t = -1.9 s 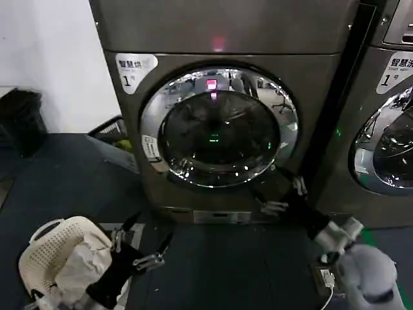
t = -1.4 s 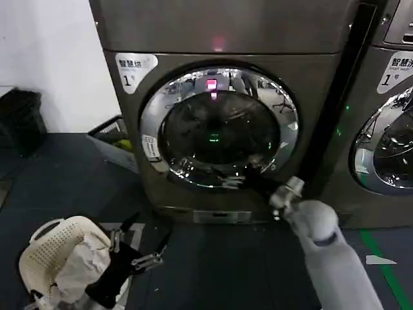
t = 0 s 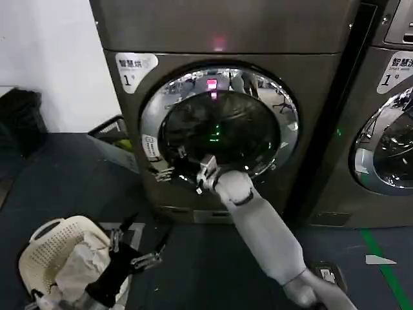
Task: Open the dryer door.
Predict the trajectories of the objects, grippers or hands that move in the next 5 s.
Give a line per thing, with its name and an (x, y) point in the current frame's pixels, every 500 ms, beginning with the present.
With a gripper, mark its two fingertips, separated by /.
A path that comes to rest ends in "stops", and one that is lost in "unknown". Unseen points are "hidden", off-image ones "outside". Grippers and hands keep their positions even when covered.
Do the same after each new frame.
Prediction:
round chrome-rimmed dryer door: (219, 127) (219, 132) (218, 137) (217, 141) (217, 152) (222, 166) (232, 176) (239, 182) (275, 200) (332, 208) (358, 205)
left gripper: (138, 212)/(171, 230) (115, 204)/(148, 219) (92, 196)/(125, 207) (69, 188)/(101, 196) (85, 173)/(114, 183) (121, 158)/(146, 170) (162, 156)/(183, 173) (198, 161)/(211, 185) (229, 177)/(249, 203) (267, 188)/(286, 221) (300, 192)/(315, 227)
right gripper: (147, 169)/(166, 143) (147, 181)/(164, 154) (146, 194)/(162, 164) (146, 206)/(160, 174) (161, 233)/(170, 197) (196, 249)/(204, 209) (263, 230)/(270, 193) (346, 204)/(350, 181) outside outside outside

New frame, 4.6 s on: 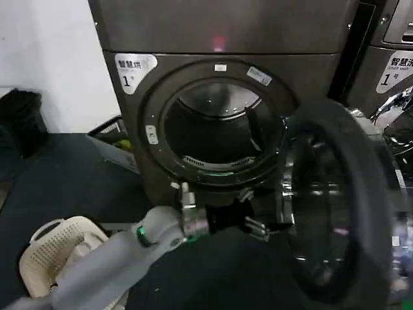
round chrome-rimmed dryer door: (344, 209) (360, 204) (368, 192) (373, 177) (373, 167) stops
left gripper: (275, 190)/(294, 225) (305, 191)/(320, 226) (326, 183)/(344, 216) (337, 175)/(358, 207) (344, 169)/(365, 200) (342, 166)/(362, 195) (341, 164)/(362, 196) (299, 186)/(312, 225) (213, 204)/(217, 241) (126, 219)/(121, 252) (79, 231)/(61, 262)

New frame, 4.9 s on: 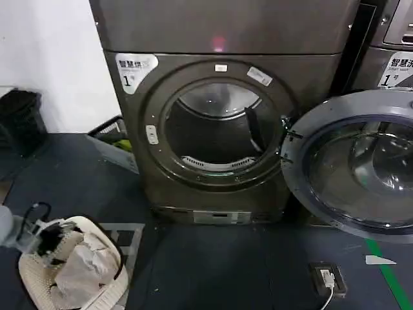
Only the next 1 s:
left gripper: (83, 231)/(66, 262) (63, 232)/(41, 260) (57, 230)/(34, 258)

